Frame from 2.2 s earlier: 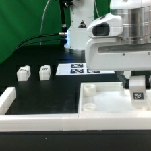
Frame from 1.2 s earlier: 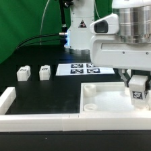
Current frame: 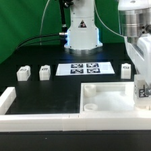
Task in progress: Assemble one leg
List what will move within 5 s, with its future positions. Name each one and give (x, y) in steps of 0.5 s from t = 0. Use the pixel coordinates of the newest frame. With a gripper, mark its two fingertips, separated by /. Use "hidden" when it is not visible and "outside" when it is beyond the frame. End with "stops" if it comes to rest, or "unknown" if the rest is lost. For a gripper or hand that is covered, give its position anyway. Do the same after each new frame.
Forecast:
gripper: (144, 85)/(148, 91) (138, 83)/outside (130, 85)/outside (128, 88)/outside (132, 88)/outside (136, 88)/(150, 88) (137, 87)/(150, 90) (139, 86)/(147, 91) (134, 85)/outside (129, 87)/outside (127, 89)/outside

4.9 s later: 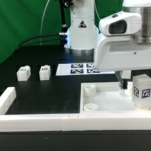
gripper: (127, 89)/outside (129, 90)/outside (134, 89)/(148, 87) (135, 88)/(150, 89) (136, 87)/(147, 91) (138, 86)/(148, 93) (132, 85)/outside (129, 86)/outside (128, 89)/outside (130, 90)/outside (136, 89)/(149, 88)

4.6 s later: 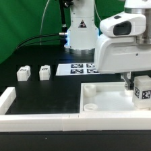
white table leg with markers: (143, 93) (143, 93) (143, 93) (143, 93) (143, 93) (143, 93) (143, 93) (143, 93) (141, 93) (139, 93) (142, 93)
gripper: (133, 89)/outside (136, 89)/(149, 88) (137, 88)/(150, 90) (139, 87)/(149, 91) (140, 87)/(147, 92) (132, 85)/outside (128, 88)/outside (125, 91)/outside (127, 91)/outside (133, 90)/(147, 89) (136, 89)/(150, 91)

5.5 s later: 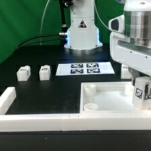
gripper: (139, 88)/(149, 92) (141, 87)/(148, 93) (133, 86)/outside (129, 88)/outside (129, 90)/outside (133, 90)/outside (137, 90)/(150, 89) (137, 89)/(150, 91) (138, 88)/(148, 92) (141, 87)/(145, 93) (140, 85)/(147, 96)

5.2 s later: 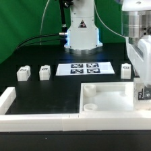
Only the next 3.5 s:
white table leg with markers: (142, 94) (142, 94) (142, 94) (142, 94) (141, 94) (138, 94) (134, 94) (136, 93)
white square tabletop: (114, 99) (114, 99) (114, 99) (114, 99) (114, 99) (111, 98) (109, 97) (111, 97)
gripper: (140, 85)/(147, 96) (134, 86)/outside (129, 88)/outside (126, 91)/outside (133, 91)/(150, 91) (134, 91)/(148, 91) (127, 89)/(141, 92) (120, 88)/(148, 94)

